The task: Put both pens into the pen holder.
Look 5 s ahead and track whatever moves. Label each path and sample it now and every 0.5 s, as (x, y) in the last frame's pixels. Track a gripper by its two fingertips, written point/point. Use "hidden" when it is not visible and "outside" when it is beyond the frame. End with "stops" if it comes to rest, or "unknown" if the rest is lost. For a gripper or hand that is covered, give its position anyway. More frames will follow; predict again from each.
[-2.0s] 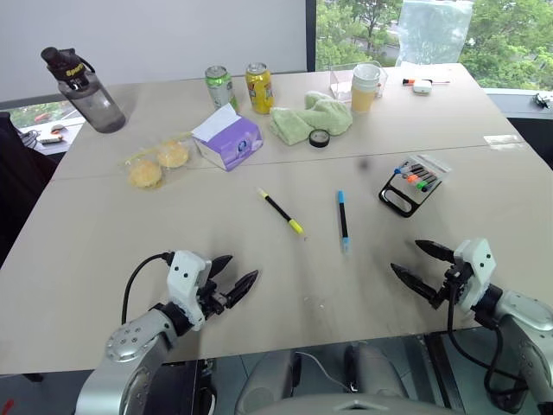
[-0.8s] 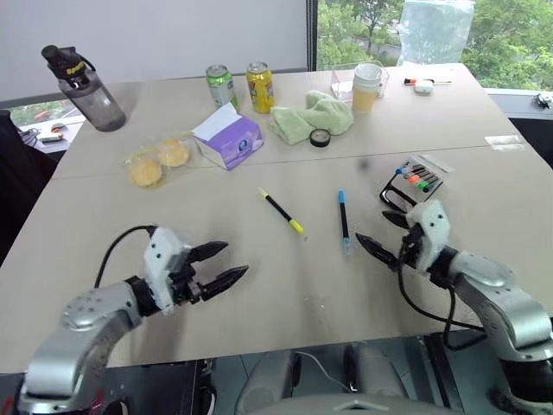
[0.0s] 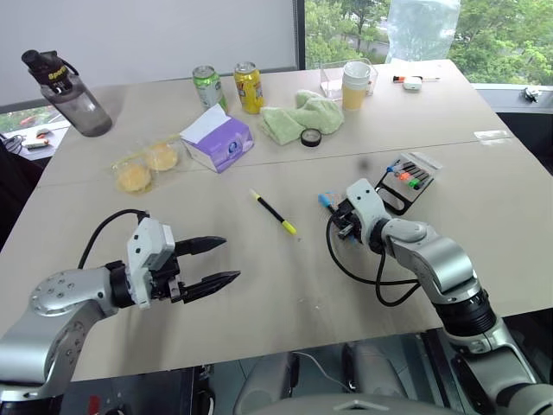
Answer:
black pen with blue caps: (338, 220) (331, 210) (297, 207) (299, 213) (306, 232) (321, 219) (380, 174) (403, 168) (404, 173) (408, 175) (414, 176)
left gripper: (226, 239)/(241, 272) (238, 210)/(258, 225) (276, 195)/(289, 201) (287, 198)/(292, 200) (298, 218)/(304, 223) (295, 213)/(306, 228) (294, 211)/(305, 226) (294, 215)/(305, 231) (295, 219)/(306, 238) (300, 220)/(311, 240) (285, 197)/(304, 207)
right gripper: (337, 206)/(329, 213) (328, 205)/(324, 210) (296, 204)/(293, 210) (296, 207)/(286, 227) (304, 224)/(295, 240) (317, 215)/(314, 221) (372, 161)/(367, 169) (399, 152)/(392, 161) (403, 151)/(389, 168) (416, 137)/(385, 175) (402, 143)/(370, 175)

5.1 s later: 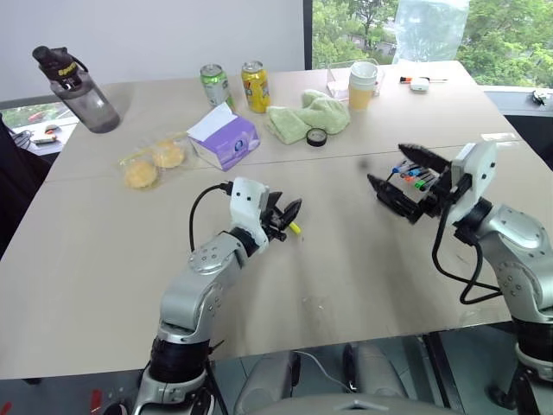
black pen with yellow caps: (279, 211) (283, 211) (283, 211) hidden (281, 215) (319, 218) (347, 215) (377, 193) (399, 162) (405, 176) (410, 177)
left gripper: (282, 192)/(302, 200) (264, 195)/(289, 208) (260, 207)/(280, 207) (269, 210)/(276, 210) (281, 210)/(286, 209) (322, 210)/(327, 212) (341, 207)/(349, 215) (324, 204)/(343, 222) (326, 207)/(344, 228) (325, 207)/(342, 228) (321, 206)/(339, 227)
right gripper: (398, 145)/(367, 175) (395, 203)/(378, 234) (392, 203)/(375, 235) (392, 203)/(374, 235) (384, 197)/(366, 224) (361, 190)/(347, 204) (350, 188)/(343, 194) (372, 169)/(365, 177) (386, 130)/(378, 143) (391, 157)/(388, 175) (402, 159)/(393, 180)

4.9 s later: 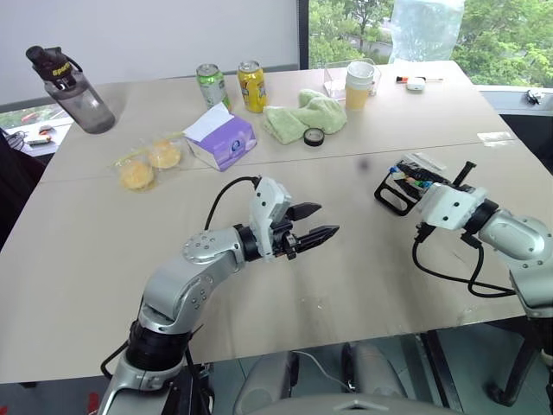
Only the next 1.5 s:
right gripper: (397, 163)/(394, 179) (418, 142)/(389, 183) (400, 182)/(376, 219) (387, 223)/(369, 257)

